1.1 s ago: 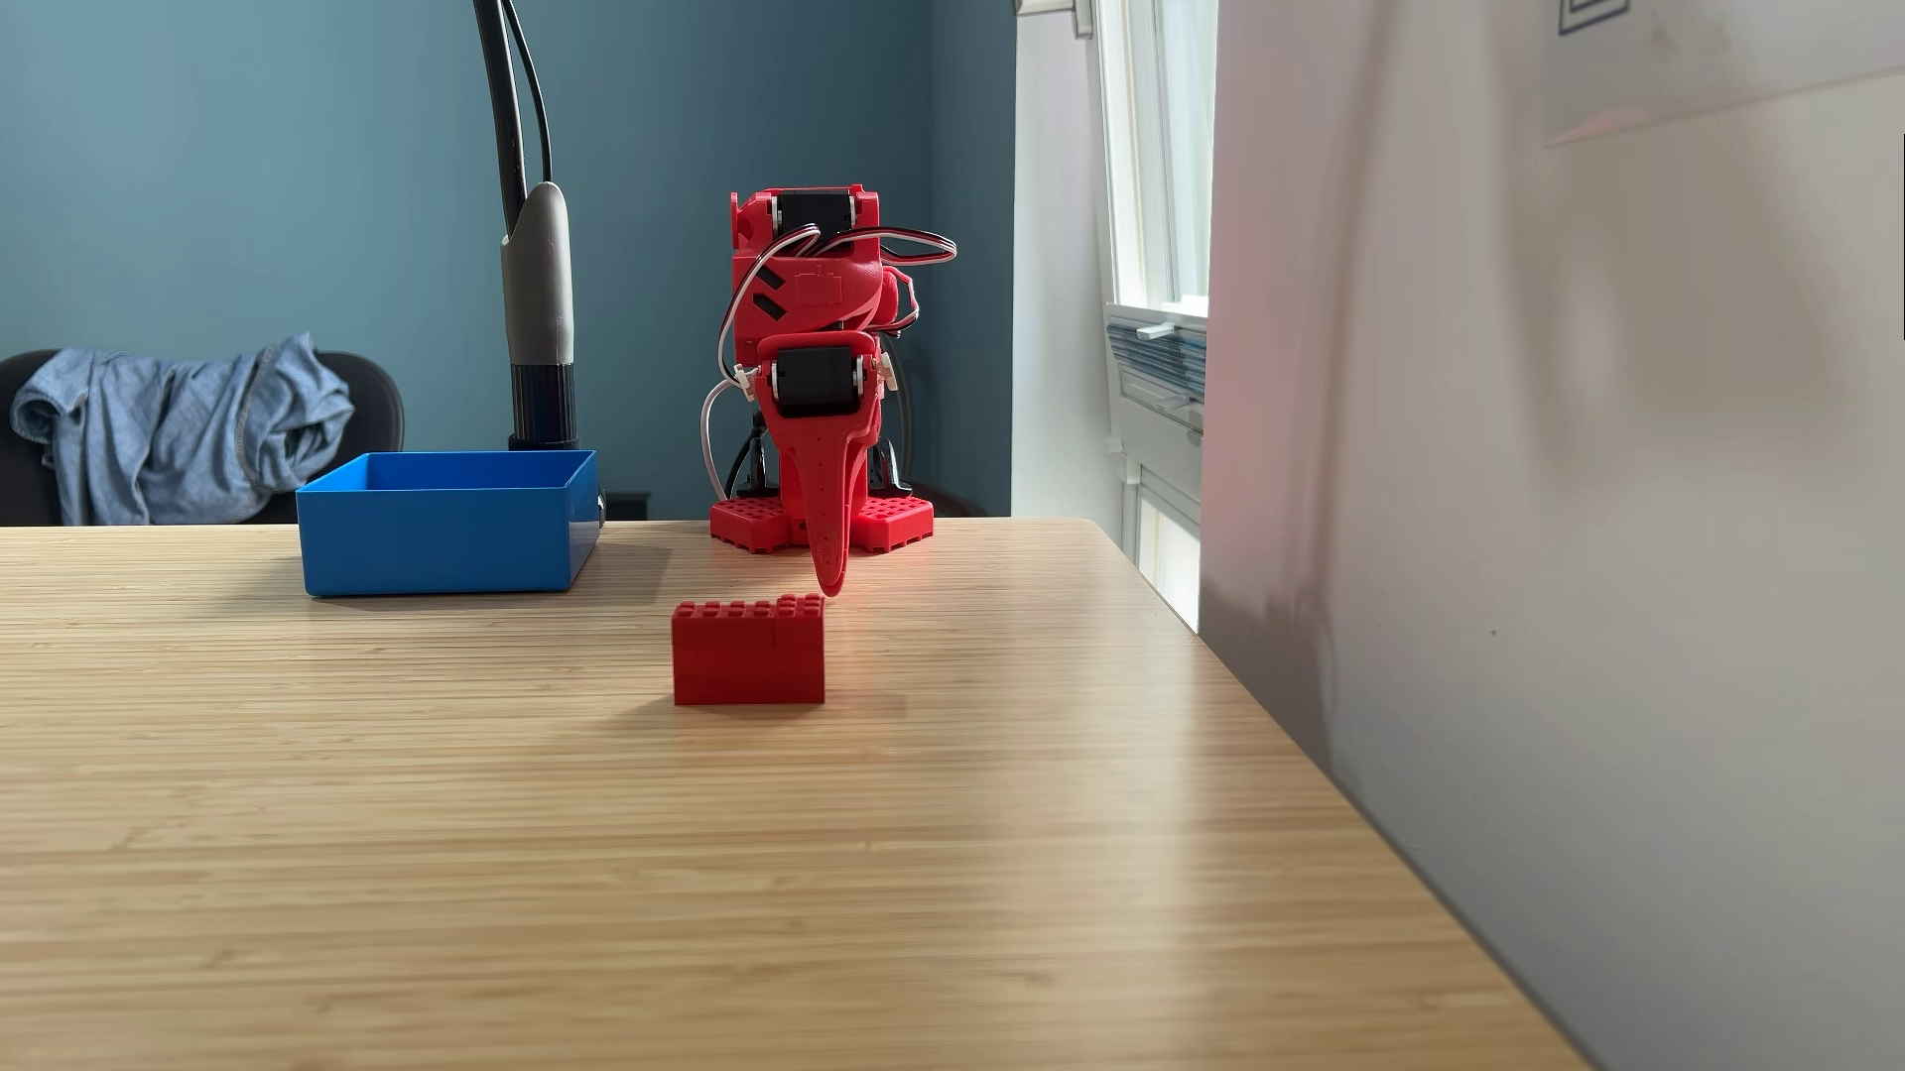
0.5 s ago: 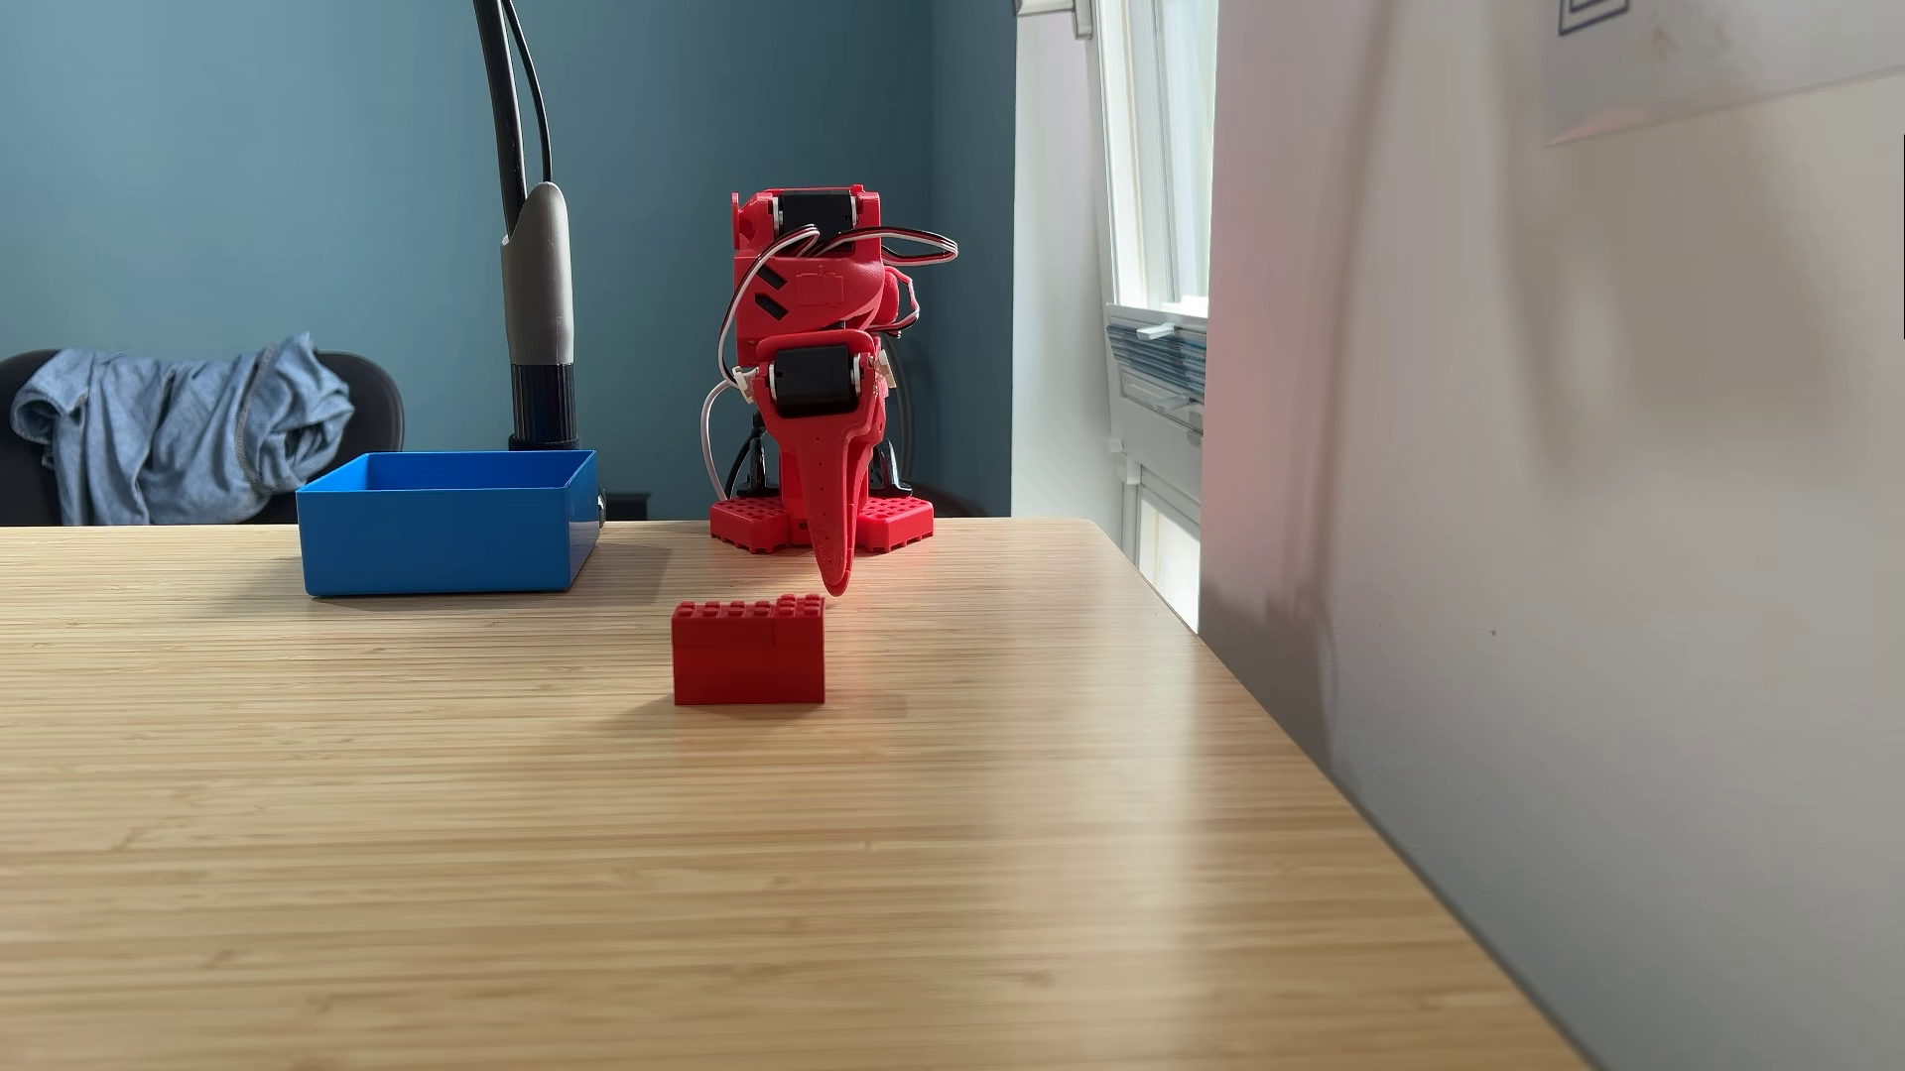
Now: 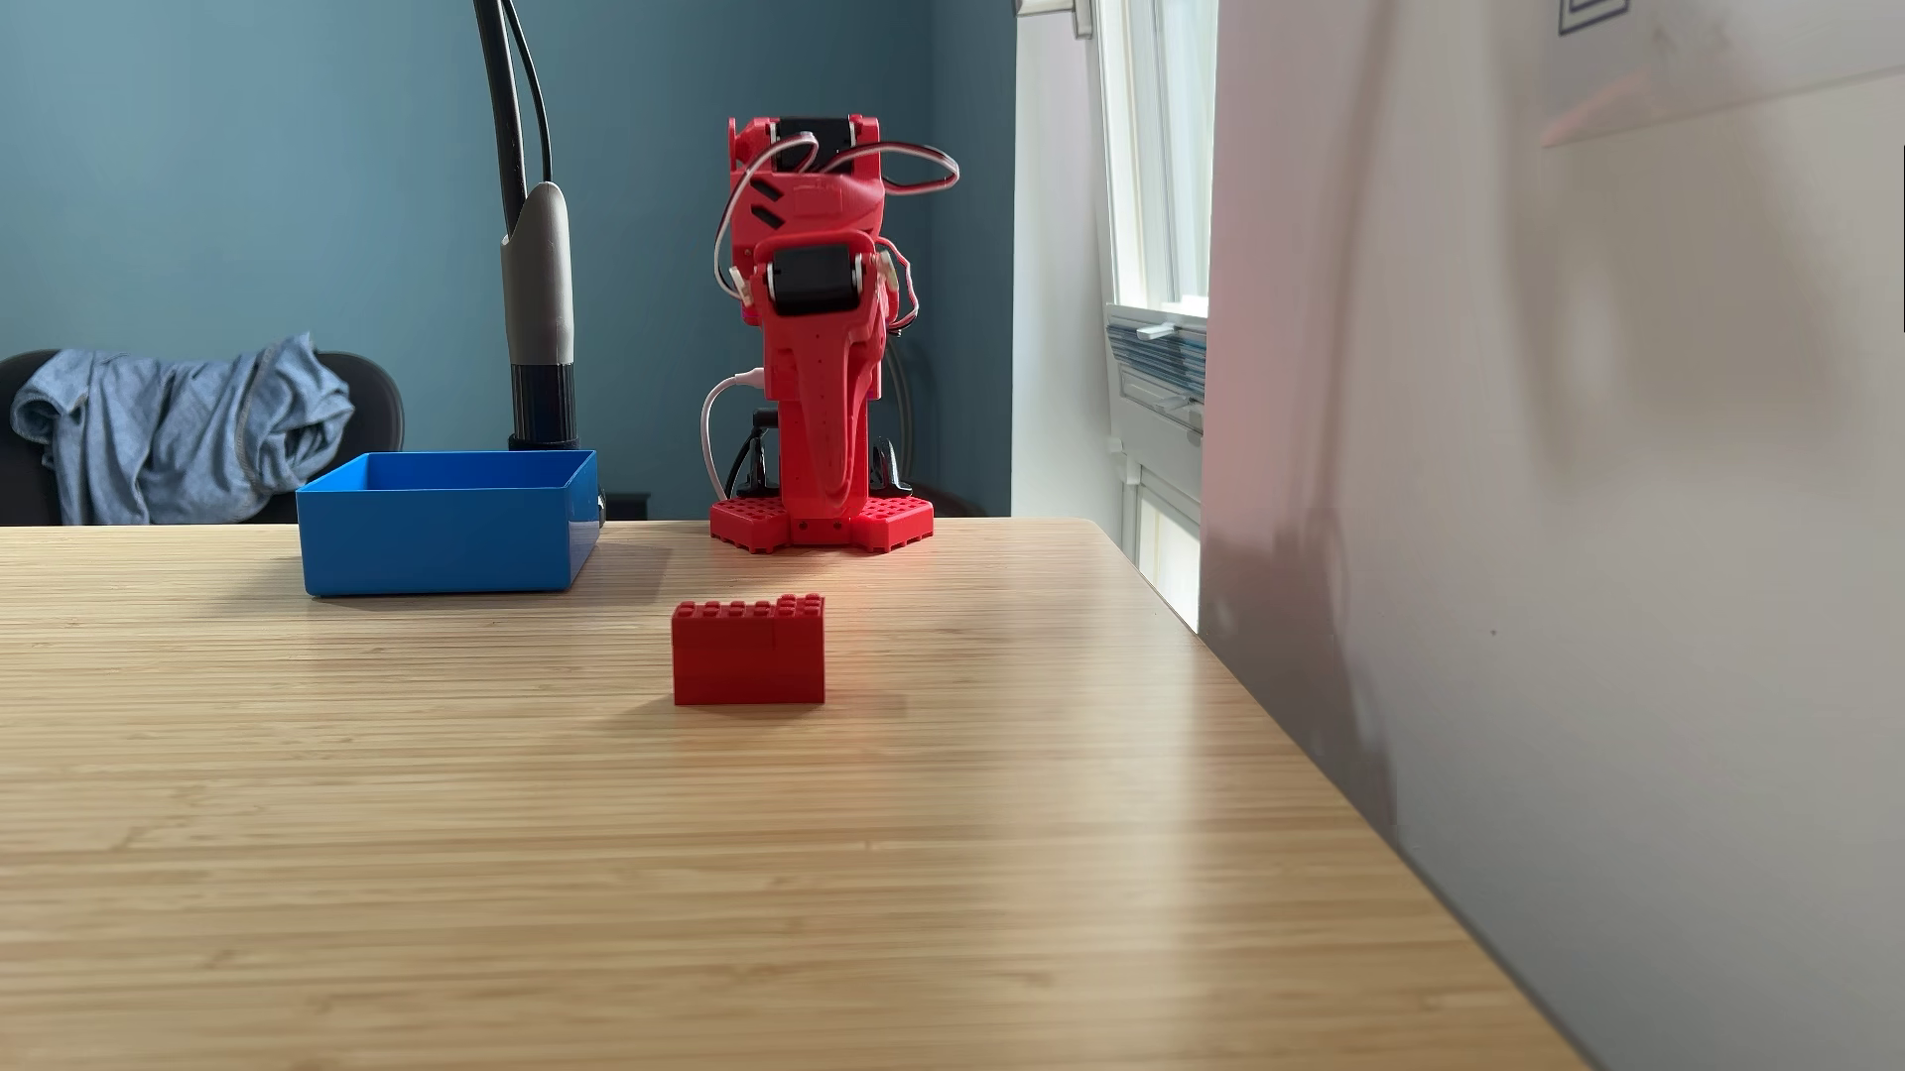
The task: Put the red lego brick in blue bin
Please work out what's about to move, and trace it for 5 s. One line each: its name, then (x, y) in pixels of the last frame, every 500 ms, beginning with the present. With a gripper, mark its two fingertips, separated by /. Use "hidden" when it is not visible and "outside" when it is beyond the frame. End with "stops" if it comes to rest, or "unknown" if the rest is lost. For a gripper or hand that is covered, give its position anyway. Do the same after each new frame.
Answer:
red lego brick: (747, 651) (747, 651) (747, 651) (747, 652) (750, 653) (761, 645) (727, 593) (574, 421) (460, 355) (441, 408) hidden
gripper: (842, 521)/(842, 521) (842, 496)/(826, 487) (811, 542)/(788, 542) (800, 631)/(783, 650) (788, 687)/(775, 705) (789, 698)/(781, 708) (767, 649)/(757, 661) (592, 464)/(575, 470) (474, 398)/(452, 399) (464, 474)/(444, 477) (486, 526)/(456, 532)

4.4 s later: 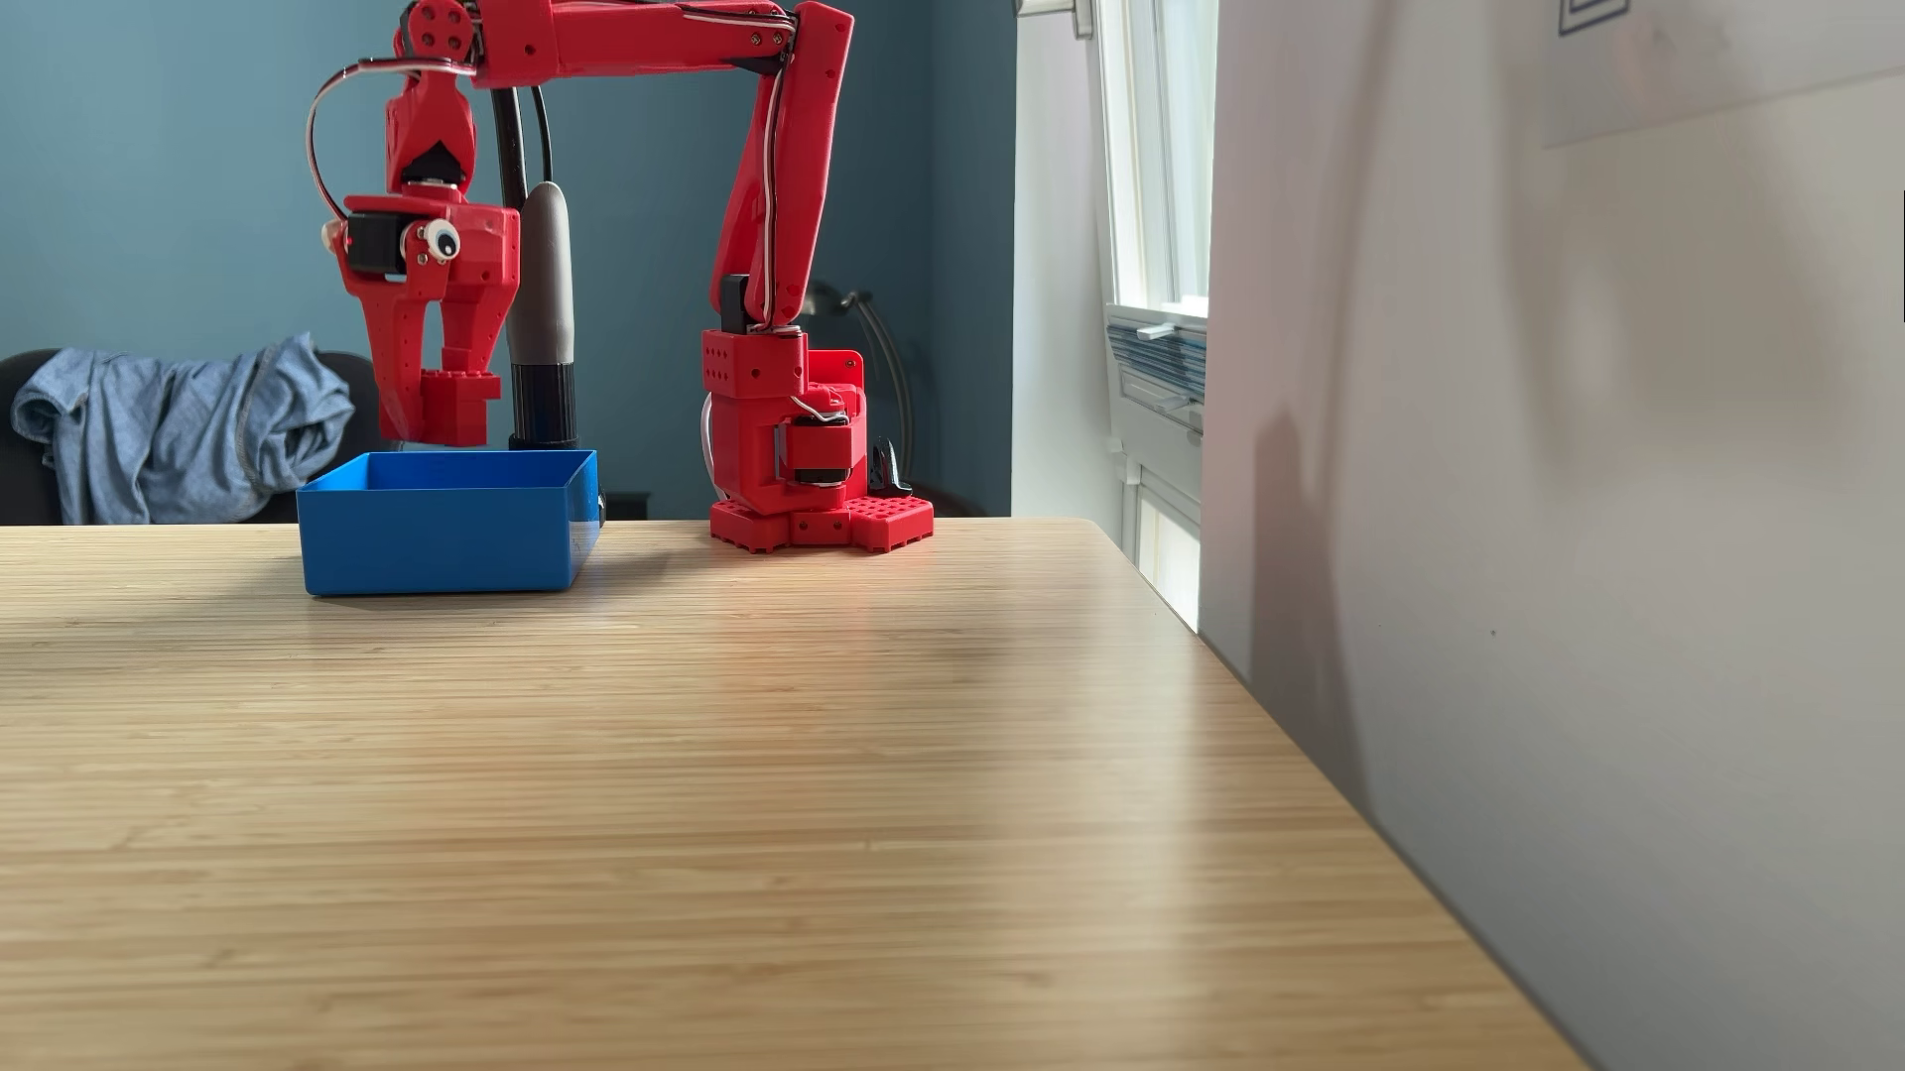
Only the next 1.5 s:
gripper: (460, 452)/(439, 454) (486, 525)/(465, 529) (496, 499)/(462, 506) (533, 396)/(533, 396)

